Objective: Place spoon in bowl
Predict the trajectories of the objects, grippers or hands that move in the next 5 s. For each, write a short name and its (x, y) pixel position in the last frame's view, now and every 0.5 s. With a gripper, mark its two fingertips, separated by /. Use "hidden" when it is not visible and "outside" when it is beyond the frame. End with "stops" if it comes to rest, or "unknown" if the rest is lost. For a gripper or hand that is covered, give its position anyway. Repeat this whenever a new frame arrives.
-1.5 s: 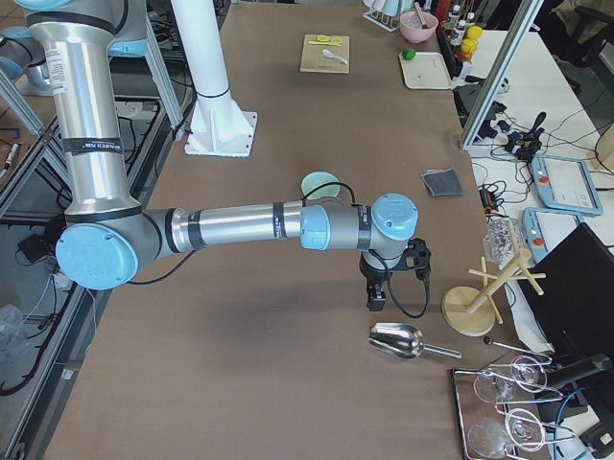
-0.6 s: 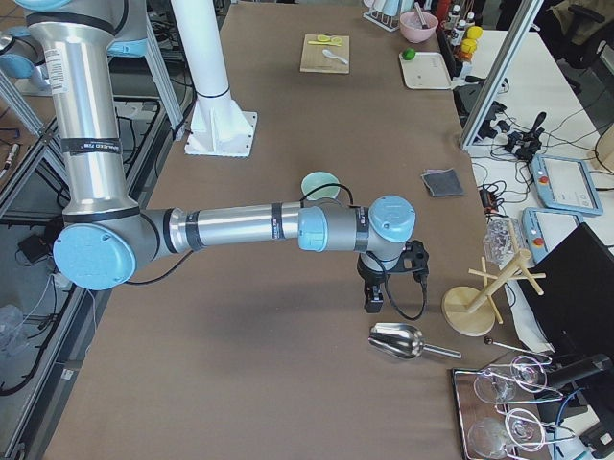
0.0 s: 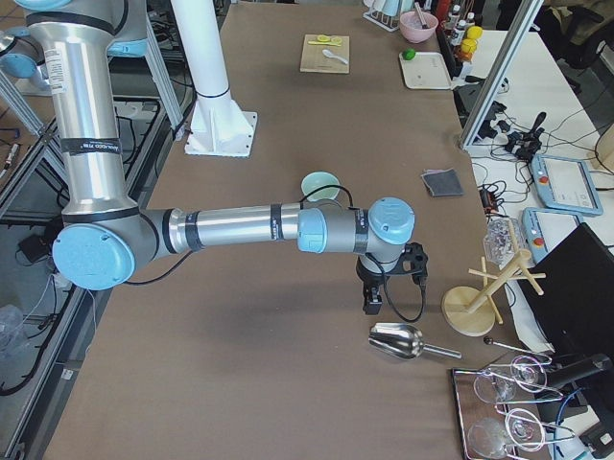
robot's left gripper: outside outside outside outside outside (369, 3)/(366, 9) (371, 18)/(368, 24) stops
robot's right gripper: (364, 275)/(367, 308) (364, 274)/(367, 307) (367, 272)/(371, 305) (368, 270)/(373, 303) (377, 255)/(389, 285) (377, 232)/(388, 260) (369, 200)/(372, 226) (348, 183)/(351, 206) (324, 184)/(328, 205) (316, 192)/(319, 209) (319, 191)/(319, 192)

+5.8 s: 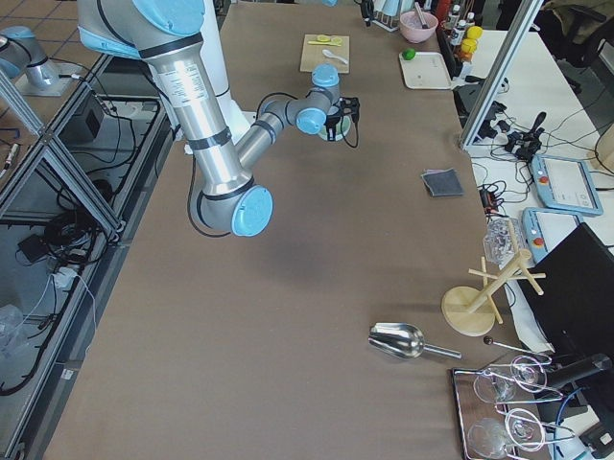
white spoon: (334, 57) (334, 57) (334, 57) (334, 57) (334, 57) (334, 57) (334, 57) (335, 57) (335, 57) (339, 59) (349, 64)
robot's left gripper: (371, 20)/(367, 26) (370, 20)/(367, 26) (368, 27)/(364, 32) (354, 48)/(348, 53) (347, 51)/(339, 58) (342, 49)/(333, 56) (342, 51)/(334, 58) (341, 54)/(335, 59) (341, 55)/(335, 60) (339, 58)/(337, 59) (347, 60)/(345, 62)
robot's right gripper: (332, 139)/(333, 140) (334, 136)/(334, 136) (333, 138)/(333, 138) (333, 132)/(333, 142) (341, 121)/(341, 139) (353, 122)/(353, 141) (358, 126)/(359, 146) (358, 126)/(359, 146) (360, 126)/(360, 146) (362, 126)/(362, 146) (366, 127)/(366, 147)

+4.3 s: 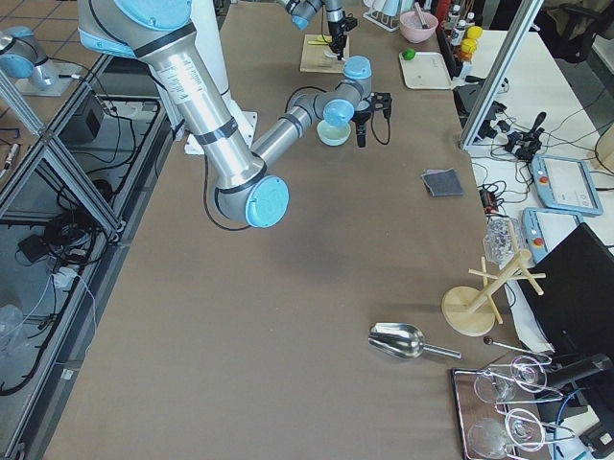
white spoon: (336, 57) (345, 62) (354, 67) (354, 81) (345, 102) (336, 123) (338, 127) (341, 131) stops
robot's left gripper: (339, 57)/(337, 59) (341, 58)/(339, 59) (359, 65)/(358, 67) (369, 82)/(368, 83) (352, 110)/(351, 111) (340, 123)/(339, 125) (343, 128)/(342, 129) (357, 113)/(355, 120) (375, 69)/(368, 81) (379, 20)/(373, 31) outside
robot's right gripper: (361, 127)/(362, 146) (363, 125)/(364, 145) (368, 134)/(369, 154) (373, 150)/(378, 170) (381, 175)/(390, 195) (382, 182)/(390, 203) (382, 182)/(390, 204) (384, 185)/(392, 207) (390, 208)/(401, 230) (392, 255)/(401, 284) (385, 299)/(392, 334)

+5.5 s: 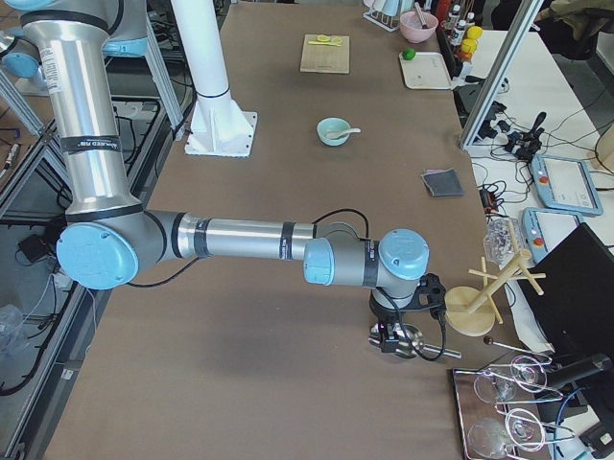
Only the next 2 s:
robot's right gripper: (378, 308)/(383, 344) (374, 304)/(374, 340) (369, 305)/(369, 340) (368, 302)/(367, 337) (365, 303)/(364, 337)

